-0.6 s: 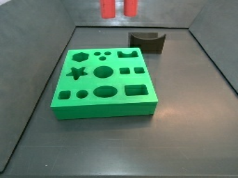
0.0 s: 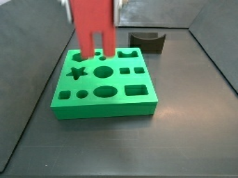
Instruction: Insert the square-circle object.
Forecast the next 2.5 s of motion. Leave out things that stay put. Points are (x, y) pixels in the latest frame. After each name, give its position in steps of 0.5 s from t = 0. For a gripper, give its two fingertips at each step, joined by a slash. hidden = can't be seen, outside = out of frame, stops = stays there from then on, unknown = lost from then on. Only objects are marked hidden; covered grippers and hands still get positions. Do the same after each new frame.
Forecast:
red two-pronged peg: (94, 22) (81, 59) (73, 67) (66, 74) (65, 82) (64, 86)
robot gripper: (71, 22)/(116, 25) (61, 60)/(99, 63) (54, 68)/(92, 70) (48, 75)/(84, 77) (48, 82)/(83, 85) (48, 87)/(82, 90)

